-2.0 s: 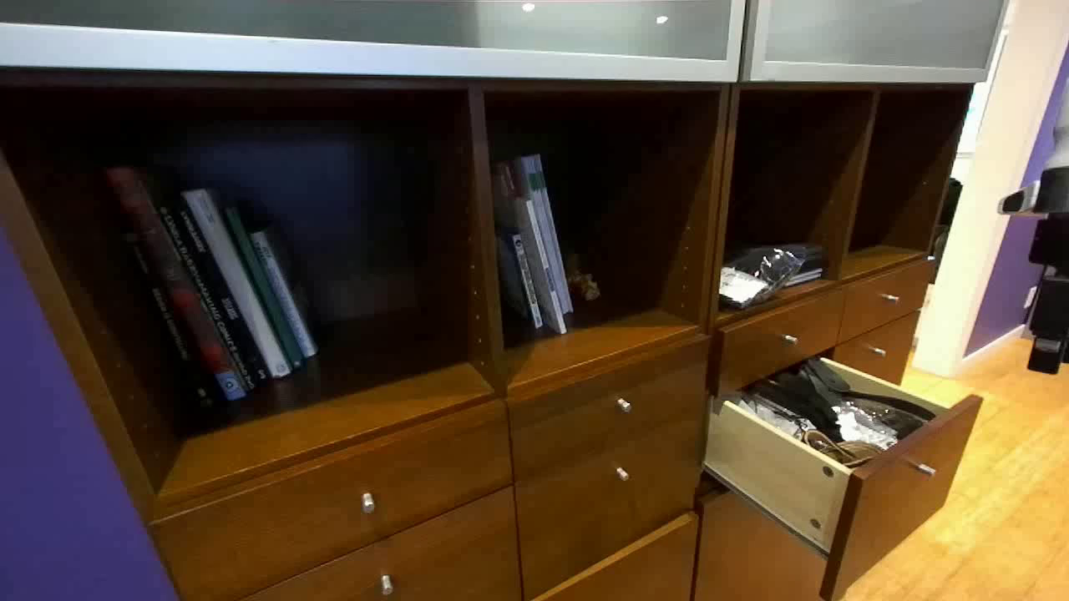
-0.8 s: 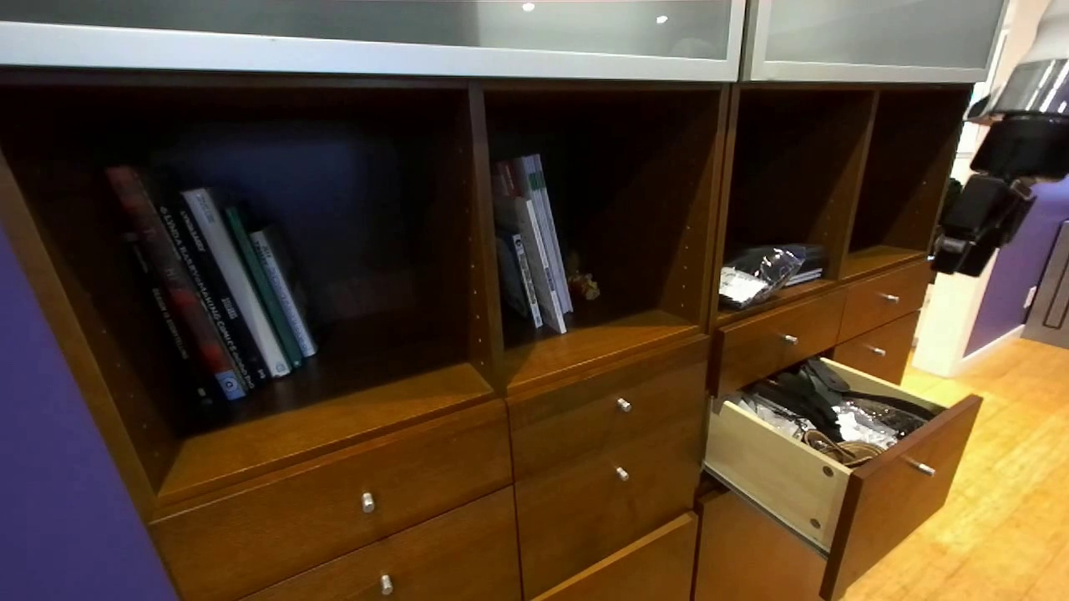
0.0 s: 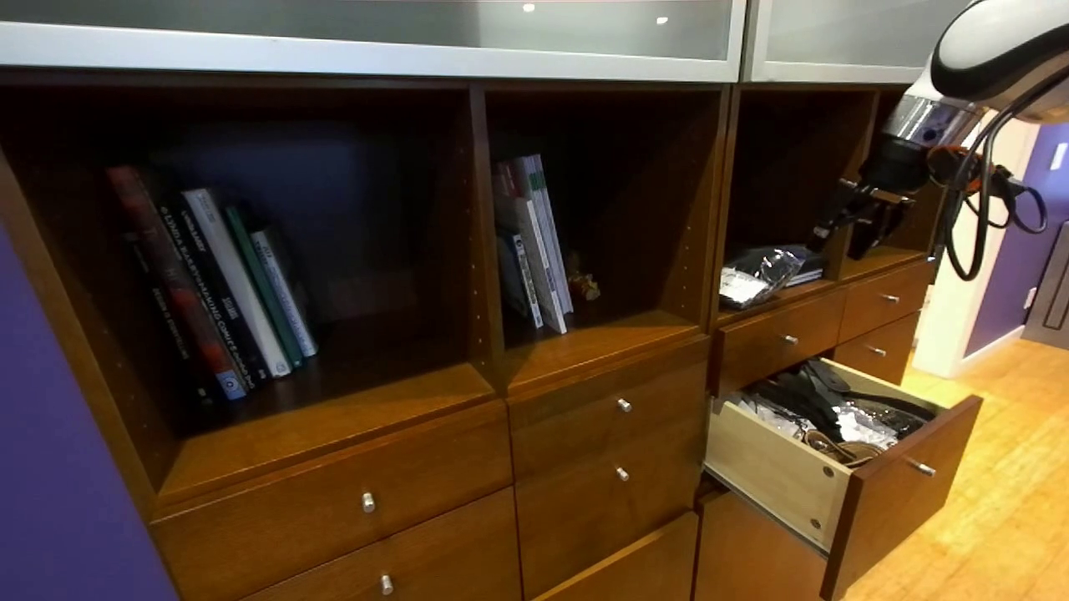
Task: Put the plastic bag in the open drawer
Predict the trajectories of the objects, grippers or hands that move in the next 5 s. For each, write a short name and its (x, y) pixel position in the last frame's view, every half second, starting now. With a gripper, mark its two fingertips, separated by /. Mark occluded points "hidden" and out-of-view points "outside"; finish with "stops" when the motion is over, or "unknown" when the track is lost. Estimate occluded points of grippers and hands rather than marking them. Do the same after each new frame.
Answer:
labeled clear plastic bag: (760, 274) (760, 274) (760, 274) (760, 274) (760, 274) (760, 274) (760, 274) (761, 274) (765, 269) (802, 263) (889, 309)
gripper: (853, 258)/(815, 252) (837, 268)/(799, 255) (825, 265)/(802, 253) (810, 254)/(806, 252) (811, 256)/(795, 248) (802, 256)/(790, 250) (802, 266)/(788, 259) (801, 266)/(800, 265) (806, 254)/(805, 254) (849, 227)/(849, 226) (915, 261)/(914, 261)

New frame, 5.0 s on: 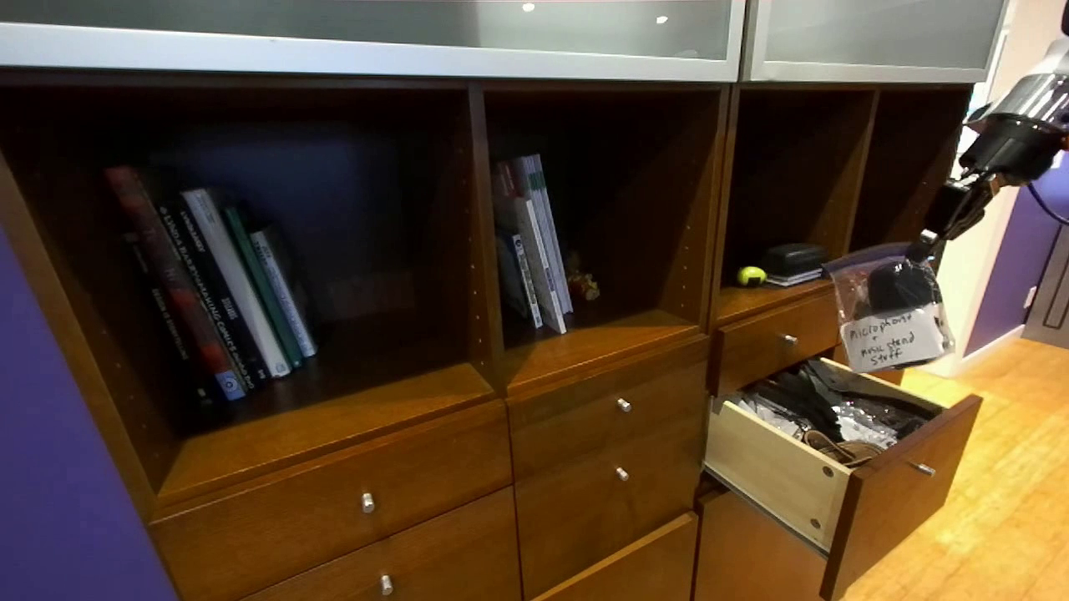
labeled clear plastic bag: (889, 309) (875, 365) (871, 388) (876, 405) stops
gripper: (915, 261)/(914, 261) (913, 319)/(912, 319) (891, 354)/(890, 353) (915, 381)/(914, 381) (921, 404)/(920, 404) (933, 391)/(916, 393) (980, 334)/(934, 346) (973, 348)/(926, 358) (938, 386)/(925, 388) (919, 418)/(918, 418) (888, 419)/(887, 419)

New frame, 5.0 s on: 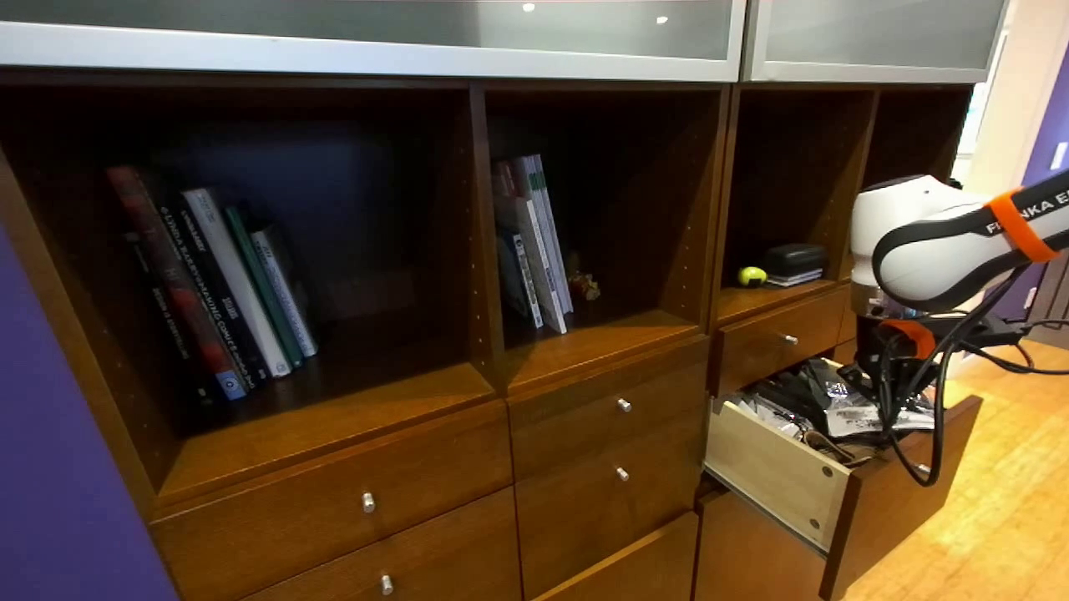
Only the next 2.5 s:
gripper: (888, 419)/(887, 419) (876, 429)/(875, 429) (862, 432)/(862, 432) (850, 417)/(847, 417) (886, 376)/(854, 384) (920, 367)/(865, 385)

